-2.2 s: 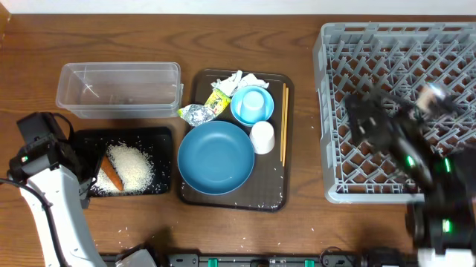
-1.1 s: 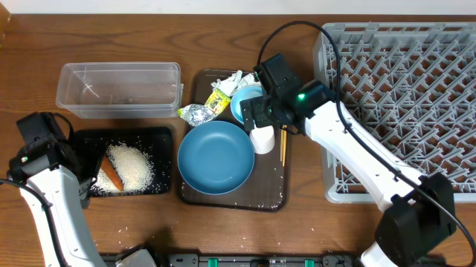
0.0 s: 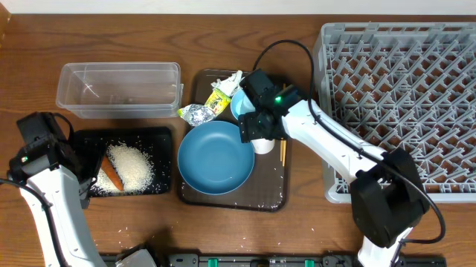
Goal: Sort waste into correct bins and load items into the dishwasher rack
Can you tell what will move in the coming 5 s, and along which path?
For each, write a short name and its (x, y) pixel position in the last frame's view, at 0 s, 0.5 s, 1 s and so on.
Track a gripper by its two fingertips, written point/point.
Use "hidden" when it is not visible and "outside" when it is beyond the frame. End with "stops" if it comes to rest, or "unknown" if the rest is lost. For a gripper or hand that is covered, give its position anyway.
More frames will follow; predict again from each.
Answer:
pale pink cup: (262, 137) (262, 138) (270, 139) (305, 94) (438, 90) (457, 124) (449, 132) stops
robot's right gripper: (246, 134)/(274, 130) (250, 135)/(272, 133) (262, 134)/(281, 133) (307, 85)/(329, 87) (456, 71)/outside (468, 86)/outside (428, 74)/(453, 98) (291, 63)/(327, 64) (240, 94)/(274, 89) (236, 101)/(265, 96) (243, 103)/(261, 100)

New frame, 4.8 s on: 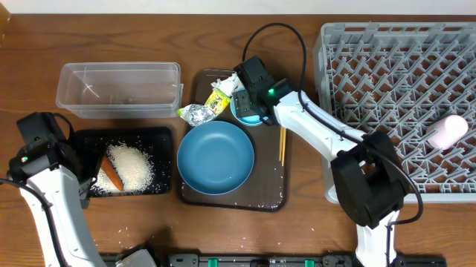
light blue cup: (253, 102) (260, 86) (381, 54) (429, 78) (425, 90) (416, 95) stops
small light blue bowl: (252, 105) (252, 105) (252, 105) (252, 105) (252, 105) (252, 105) (252, 105) (256, 103) (278, 91) (300, 78) (368, 81)
robot's right gripper: (240, 103)/(263, 100) (248, 86)/(267, 83) (391, 21)/(415, 30) (443, 62)/(462, 75) (427, 72)/(454, 90) (392, 55)/(413, 70) (265, 67)/(290, 65) (223, 104)/(244, 99) (233, 109)/(233, 109) (244, 82)/(244, 82) (358, 67)/(358, 67)

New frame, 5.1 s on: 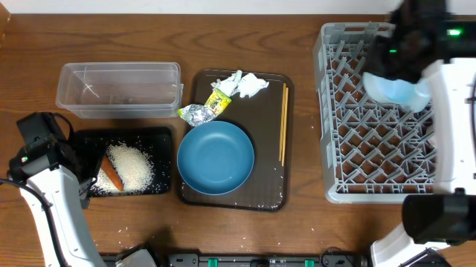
small light blue bowl: (388, 83) (390, 109) (377, 121) (393, 123) (388, 120) (383, 116) (390, 114) (399, 123) (410, 135) stops
robot's right gripper: (373, 67)/(373, 67) (386, 96)/(386, 96) (385, 107)/(385, 107) (405, 109)/(405, 109) (398, 105)/(398, 105) (390, 104)/(390, 104) (397, 111)/(397, 111) (409, 117)/(417, 128) (421, 109)/(449, 137) (351, 99)/(385, 109) (250, 118)/(283, 109)

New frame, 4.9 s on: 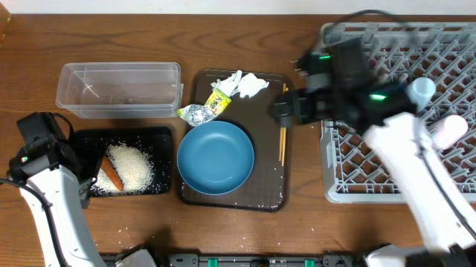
large dark blue plate: (216, 157) (216, 157) (216, 157) (219, 155) (225, 138) (318, 63) (356, 32) (359, 30) (367, 31) (373, 34) (373, 34)
robot's right gripper: (266, 111)/(301, 104) (206, 154)/(228, 139) (191, 184)/(205, 169) (198, 188)/(203, 182) (196, 156)/(196, 156) (294, 49)/(294, 49) (373, 15)/(373, 15) (363, 22)/(363, 22) (382, 26)/(382, 27) (413, 14)/(438, 36) (396, 13)/(396, 13)

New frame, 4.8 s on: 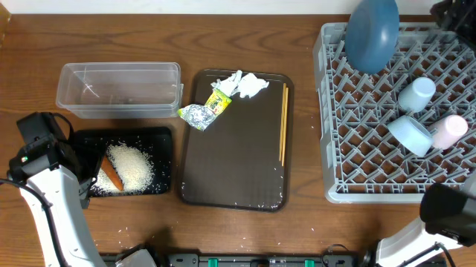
large dark blue plate: (373, 34) (373, 34) (383, 43) (391, 52) (390, 56) stops
robot's left gripper: (84, 192)/(98, 155) (84, 192)/(98, 155) (84, 192)/(98, 155) (84, 192)/(98, 155) (84, 192)/(98, 155) (84, 192)/(98, 155) (84, 192)/(98, 155) (84, 192)/(98, 155) (102, 198)/(114, 160) (152, 170)/(160, 135) (197, 125)/(232, 111)
robot's right gripper: (432, 9)/(450, 21) (345, 19)/(345, 19) (388, 31)/(388, 31) (414, 15)/(416, 15) (364, 5)/(405, 15) (266, 31)/(303, 28) (227, 72)/(262, 66) (362, 30)/(407, 39) (408, 35)/(447, 54) stops

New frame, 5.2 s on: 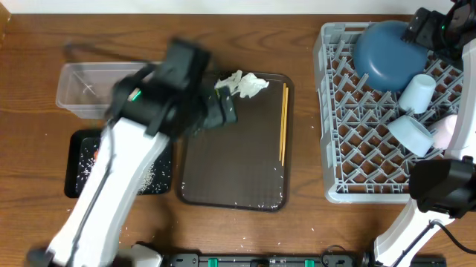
yellow and silver foil wrapper: hidden (205, 110) (207, 112) (207, 111) (207, 112) (207, 114) (207, 114) (208, 113) (212, 115) (202, 68) (149, 80)
robot's left gripper: (191, 118)/(232, 107) (196, 112)/(228, 107) (185, 109)/(210, 95) (190, 106)/(212, 89) (188, 105)/(211, 89) (192, 90)/(221, 93) (188, 99)/(215, 115) (185, 105)/(204, 118) (198, 115)/(199, 116) (195, 77)/(196, 77) (116, 73)/(119, 70)

